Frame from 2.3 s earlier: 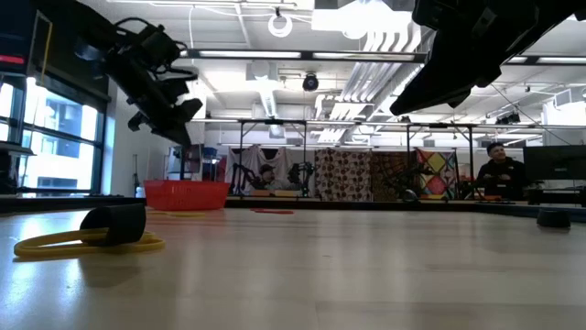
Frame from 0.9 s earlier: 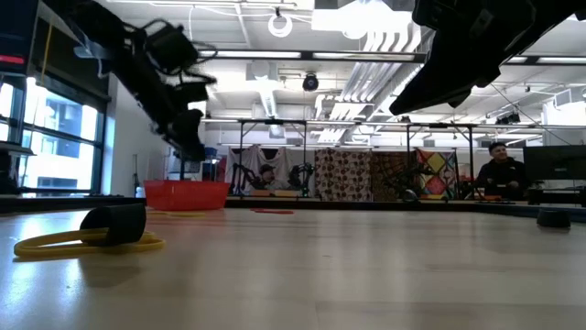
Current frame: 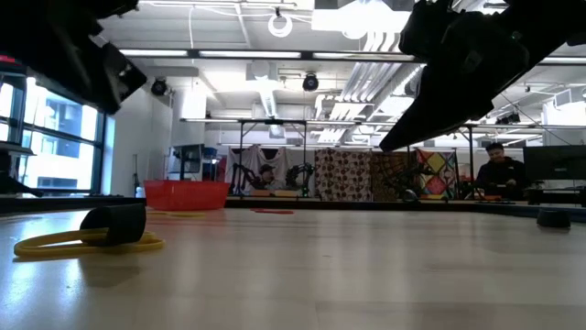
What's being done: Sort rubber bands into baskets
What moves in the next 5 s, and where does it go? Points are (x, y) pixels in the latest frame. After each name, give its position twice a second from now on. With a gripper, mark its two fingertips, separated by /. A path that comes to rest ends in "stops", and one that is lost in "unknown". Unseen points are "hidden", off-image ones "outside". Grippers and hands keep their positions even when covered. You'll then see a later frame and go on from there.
wide black rubber band: (114, 225) (114, 225) (114, 226) (119, 226) (133, 193) (146, 138) (185, 86) (223, 74) (230, 78) (227, 85) (226, 88)
yellow rubber band: (88, 243) (88, 243) (88, 243) (91, 242) (102, 221) (115, 188) (131, 163) (197, 140) (210, 138) (197, 164) (166, 227)
robot's left gripper: (116, 109)/(89, 93) (96, 172)/(70, 164) (127, 200)/(92, 205) (138, 221)/(106, 232) (113, 229)/(111, 230) (143, 141)/(143, 141) (187, 86)/(187, 86) (226, 71)/(226, 71) (234, 73)/(234, 73) (221, 69)/(221, 69) (227, 78)/(227, 79)

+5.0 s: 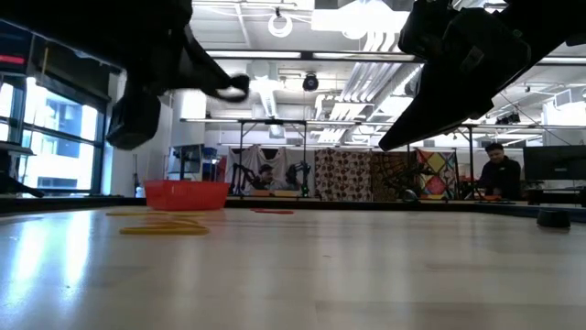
wide black rubber band: (226, 88) (290, 126) (331, 130) (348, 123) (353, 125) (358, 117) (361, 112) (377, 103) (443, 84) (483, 72) hidden
robot's left gripper: (227, 78)/(227, 79) (297, 158)/(297, 158) (332, 121)/(332, 121) (356, 127)/(356, 127) (358, 118)/(359, 117) (357, 118)/(360, 116) (365, 105)/(365, 104) (365, 104)/(367, 102) (363, 61)/(366, 52) (376, 27)/(377, 6) (380, 19)/outside
robot's right gripper: (380, 148)/(380, 148) (376, 128)/(376, 129) (365, 112)/(367, 121) (361, 106)/(362, 114) (367, 111)/(367, 111) (379, 89)/(379, 91) (375, 84)/(375, 105) (375, 99)/(374, 101) (404, 79)/(404, 79) (566, 40)/(566, 40) outside

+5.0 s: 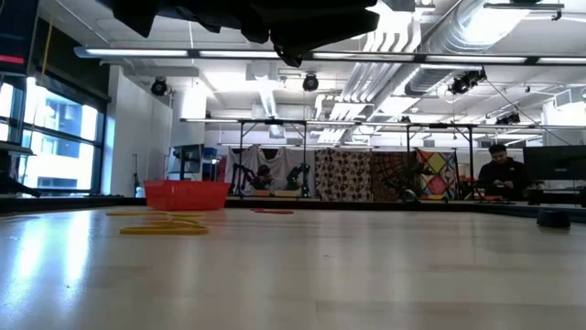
yellow rubber band: (157, 214) (157, 214) (157, 214) (157, 214) (157, 214) (157, 214) (157, 214) (157, 212) (157, 209) (147, 194) (97, 133)
robot's left gripper: (380, 19)/outside (376, 44)/(378, 27) (337, 54)/(338, 42) (249, 84)/(248, 79) (201, 144)/(199, 143) (180, 177)/(179, 177) (178, 185)/(174, 186) (176, 207)/(169, 210) (173, 224)/(167, 227) (176, 192)/(175, 192) (160, 100)/(160, 100)
robot's right gripper: outside outside outside outside (567, 59)/(566, 60) (418, 66)/(417, 66) (405, 75)/(405, 75) (404, 73)/(404, 73) (400, 67)/(400, 67) (390, 54)/(390, 54) (388, 57)/(388, 57)

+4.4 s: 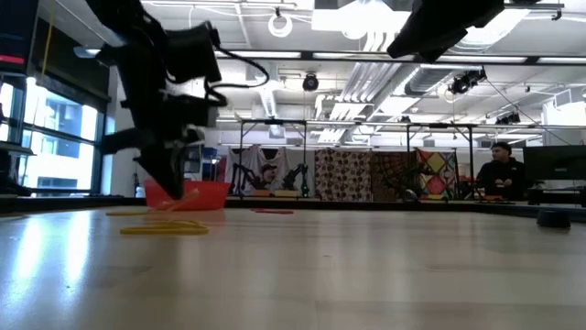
yellow rubber band: (157, 206) (107, 145) (57, 84) (27, 48) hidden hidden hidden hidden hidden hidden hidden
robot's left gripper: (180, 201)/(179, 202) (165, 117)/(165, 117) (103, 45)/(103, 45) outside outside outside outside outside (149, 67)/(149, 67) (236, 125)/(236, 125) (254, 165)/(254, 165)
robot's right gripper: (392, 57)/(392, 57) (389, 55)/(389, 55) (389, 60)/(389, 60) (389, 60)/(389, 60) (388, 60)/(388, 60) (389, 60)/(389, 60) (390, 61)/(390, 61) (381, 87)/(381, 87) (360, 122)/(360, 122) (357, 125)/(357, 125) (353, 123)/(353, 123)

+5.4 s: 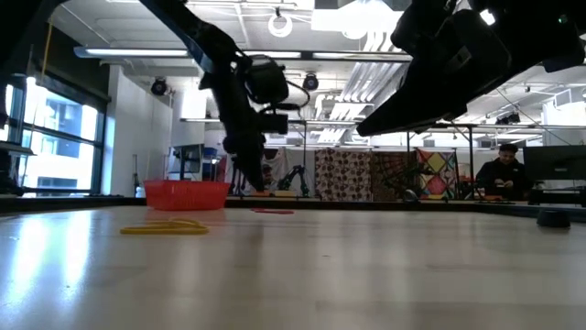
red rubber band: (272, 211) (272, 211) (272, 211) (258, 185) (235, 150) (201, 144) (184, 170) hidden hidden hidden hidden
robot's left gripper: (262, 189)/(261, 190) (270, 202)/(269, 205) (265, 212)/(264, 213) (253, 185)/(253, 185) (245, 93)/(245, 93) (210, 114)/(210, 114) (192, 152)/(192, 152) (185, 175)/(185, 175) (189, 175)/(190, 176) (244, 119)/(244, 119) (281, 92)/(281, 91)
robot's right gripper: (358, 134)/(358, 134) (359, 135)/(359, 135) (359, 136)/(359, 136) (360, 137)/(360, 137) (360, 137)/(360, 137) (359, 136)/(359, 136) (359, 136)/(359, 136) (359, 135)/(359, 135) (359, 135)/(359, 135) (369, 146)/(369, 146) (397, 162)/(397, 162)

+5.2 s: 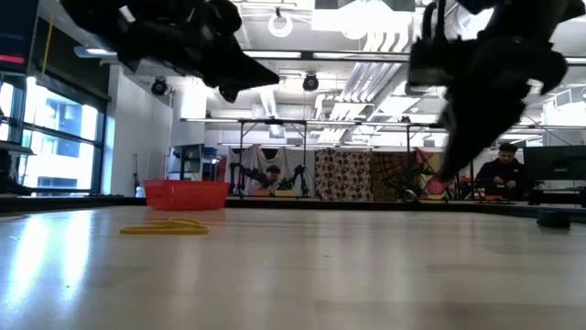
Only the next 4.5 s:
wide black rubber band: (553, 219) (553, 219) (553, 219) (573, 214) (562, 216) (538, 218) (537, 218) (536, 218) hidden hidden
robot's left gripper: (280, 83)/(280, 83) (260, 49)/(260, 49) (259, 49)/(259, 49) (259, 50)/(259, 50) (259, 51)/(259, 51) (259, 51)/(259, 51) (259, 53)/(259, 53) stops
robot's right gripper: (434, 181)/(434, 181) (541, 177)/(542, 176) (572, 223)/(570, 214) (556, 199)/(555, 198) outside (580, 164)/(572, 160) (526, 219)/(531, 215) (520, 217)/(521, 217) (493, 108)/(492, 108) outside

